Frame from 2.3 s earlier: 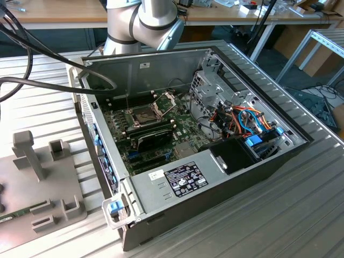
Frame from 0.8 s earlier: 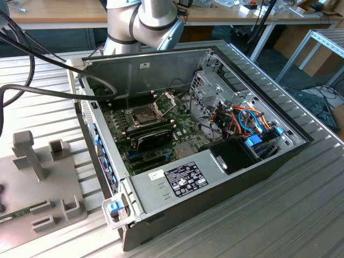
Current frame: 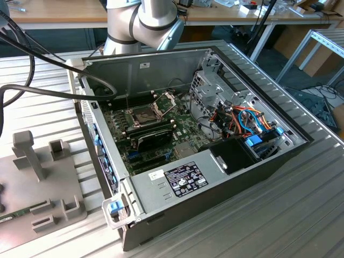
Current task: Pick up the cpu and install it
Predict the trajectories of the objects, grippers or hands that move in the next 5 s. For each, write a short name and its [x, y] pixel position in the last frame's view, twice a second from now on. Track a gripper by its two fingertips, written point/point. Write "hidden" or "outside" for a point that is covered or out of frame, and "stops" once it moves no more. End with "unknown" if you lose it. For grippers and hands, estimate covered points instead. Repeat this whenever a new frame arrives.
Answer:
gripper: outside outside outside outside outside outside outside outside outside [3, 191]/outside [4, 191]/outside

